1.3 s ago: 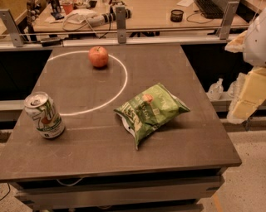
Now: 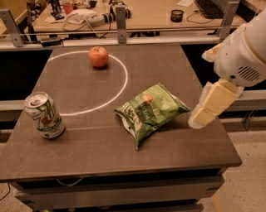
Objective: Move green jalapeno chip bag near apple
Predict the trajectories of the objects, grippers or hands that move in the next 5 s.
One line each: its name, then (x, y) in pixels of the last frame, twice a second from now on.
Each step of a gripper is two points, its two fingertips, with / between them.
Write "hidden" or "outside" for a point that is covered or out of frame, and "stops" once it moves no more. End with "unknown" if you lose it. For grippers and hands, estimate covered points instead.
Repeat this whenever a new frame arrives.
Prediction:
green jalapeno chip bag: (150, 111) (150, 111) (150, 111) (149, 112) (148, 113) (155, 100) (162, 87) (172, 78) (172, 68) (154, 58) (137, 55)
robot gripper: (192, 125)/(203, 57) (176, 129)/(186, 64) (160, 132)/(168, 70) (148, 131)/(155, 78) (146, 118)/(149, 85) (153, 100)/(156, 78) (160, 83)/(162, 70) (168, 72)/(172, 63) (170, 62)/(174, 54) (153, 51)/(158, 44) (136, 47)/(141, 41)

